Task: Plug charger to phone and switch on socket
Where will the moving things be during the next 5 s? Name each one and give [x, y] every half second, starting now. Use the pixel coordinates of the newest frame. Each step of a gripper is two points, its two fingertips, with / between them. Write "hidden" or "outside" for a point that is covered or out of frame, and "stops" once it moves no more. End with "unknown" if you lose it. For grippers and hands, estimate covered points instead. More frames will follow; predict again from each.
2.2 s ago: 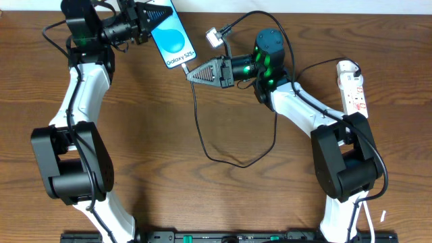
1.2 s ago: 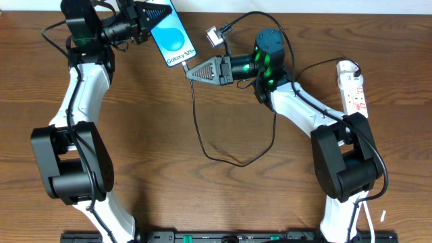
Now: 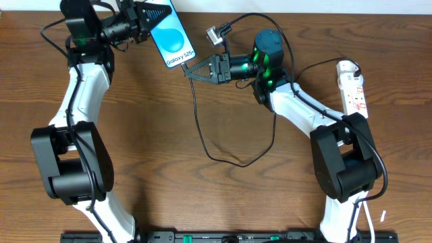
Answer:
blue-screen smartphone: [169, 32] [169, 32] [169, 35] [167, 37] [158, 36] [157, 37] [157, 37] [165, 41] [186, 73] [194, 97] [194, 107]
black charging cable: [257, 111] [257, 111] [256, 112] [254, 112] [251, 111] [251, 111] [251, 111] [253, 114] [261, 128] [267, 138] [269, 143]
robot's left gripper: [171, 10]/[171, 9] [171, 11]/[171, 10] [178, 17]/[178, 16] [168, 15]/[168, 15] [158, 14]/[158, 14] [159, 15]/[159, 14] [159, 15]/[159, 15] [168, 21]/[168, 21] [194, 60]/[195, 60] [201, 85]/[202, 85] [198, 94]/[199, 93]
robot's right gripper: [186, 73]/[186, 73] [186, 73]/[186, 73] [185, 66]/[187, 67] [190, 71]/[190, 70] [194, 79]/[195, 83] [197, 85]/[210, 93] [225, 90]/[251, 95] [269, 85]/[304, 93] [280, 91]/[316, 99] [290, 86]/[325, 98] [289, 86]/[324, 98]

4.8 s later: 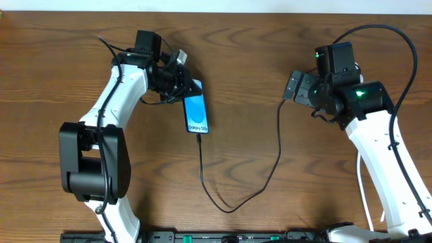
blue-screen smartphone: [194, 107] [193, 110] [191, 117] [190, 124] [188, 129] [186, 133] [183, 133] [182, 134] [182, 134] [184, 134] [190, 134]
black charging cable: [269, 142] [269, 144] [269, 147] [269, 150] [269, 151] [269, 152] [269, 152] [269, 152] [269, 152] [269, 152] [272, 152]
robot's left gripper: [200, 93]/[200, 92] [198, 98]/[198, 97] [196, 105]/[196, 105] [194, 110]/[195, 110] [192, 118]/[193, 117] [189, 122]/[190, 122] [186, 122]/[187, 121] [183, 121]/[185, 121] [182, 122]/[185, 120] [179, 123]/[187, 120] [178, 124]/[190, 120]

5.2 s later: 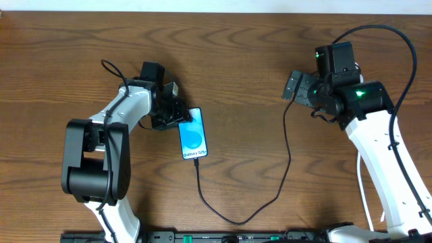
robot's left gripper: [178, 124]/[191, 120] [167, 124]/[191, 118] [148, 102]/[177, 101] [126, 80]/[162, 80] [123, 81]/[160, 82] stops
robot's right gripper: [289, 86]/[323, 98] [288, 87]/[322, 98] [288, 86]/[322, 98] [287, 87]/[321, 99] [287, 88]/[321, 100] [287, 88]/[321, 99] [304, 80]/[339, 89] [369, 85]/[402, 102] [380, 92]/[413, 108] [380, 95]/[414, 110] [373, 93]/[404, 106]

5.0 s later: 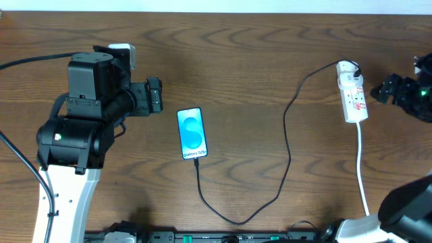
robot's right gripper: [373, 93]/[402, 106] [370, 89]/[398, 101] [365, 82]/[392, 90] [362, 80]/[388, 87] [353, 86]/[377, 93] [348, 81]/[372, 87] [342, 79]/[366, 84] [340, 82]/[363, 87] [337, 85]/[360, 90] stops

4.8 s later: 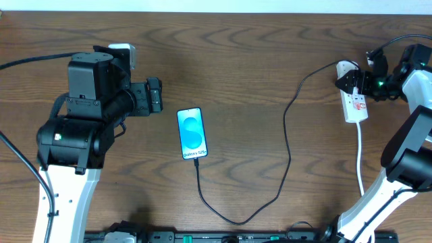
robot's right gripper: [337, 84]/[360, 89] [336, 84]/[359, 89] [335, 84]/[358, 88] [334, 85]/[357, 89] [334, 87]/[356, 91] [334, 86]/[358, 92] [350, 91]/[378, 103] [366, 77]/[398, 89] [381, 70]/[418, 84] stops

